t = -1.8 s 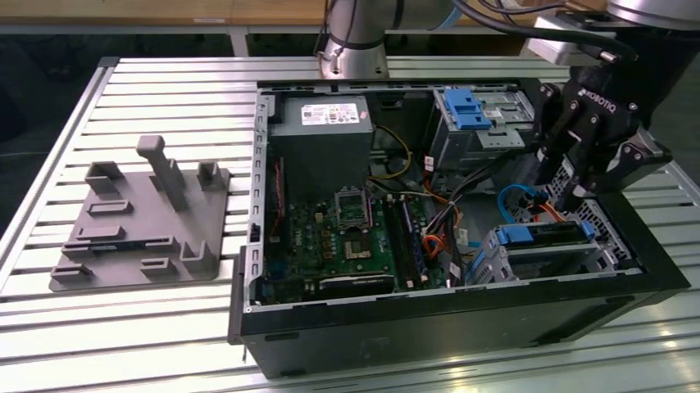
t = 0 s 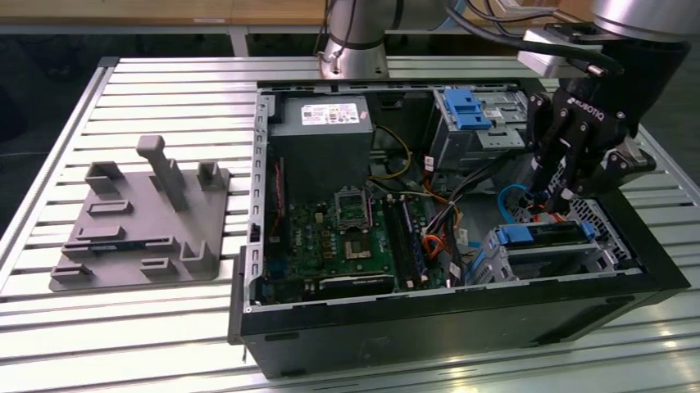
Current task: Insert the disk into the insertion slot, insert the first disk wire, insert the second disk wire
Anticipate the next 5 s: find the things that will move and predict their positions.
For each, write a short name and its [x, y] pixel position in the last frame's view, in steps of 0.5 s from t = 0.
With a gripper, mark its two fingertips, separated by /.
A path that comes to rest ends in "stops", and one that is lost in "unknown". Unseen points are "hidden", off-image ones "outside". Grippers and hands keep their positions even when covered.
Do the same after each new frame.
gripper: [533, 195]/[551, 213] [533, 194]/[550, 212] [533, 195]/[545, 208] [531, 193]/[542, 205] [530, 194]/[542, 205] [530, 194]/[542, 206] [530, 194]/[541, 206] [534, 198]/[537, 202] stops

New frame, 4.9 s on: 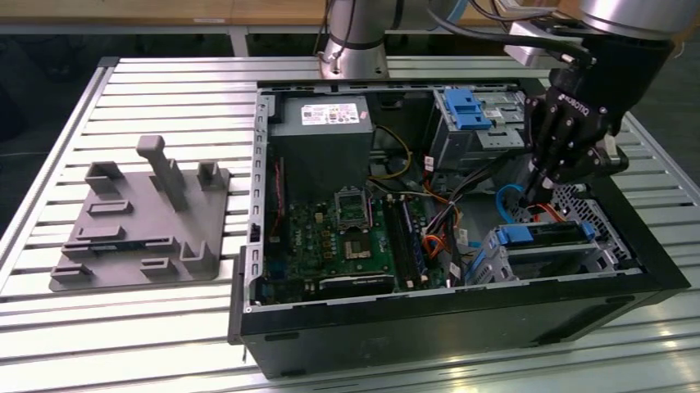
gripper: [530, 199]/[533, 203] [530, 199]/[532, 202] [534, 195]/[537, 199] [536, 194]/[539, 198] [539, 200]/[542, 204] [542, 204]/[544, 209] [542, 204]/[545, 209] [544, 204]/[546, 208] [546, 207]/[548, 211] [548, 210]/[550, 215] [549, 214]/[552, 219]

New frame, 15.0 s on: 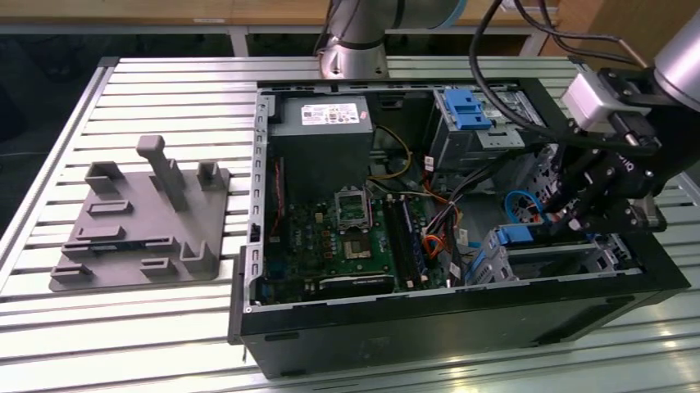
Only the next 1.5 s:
gripper: [548, 219]/[555, 234] [556, 203]/[566, 223] [563, 187]/[574, 207] [565, 190]/[571, 201]

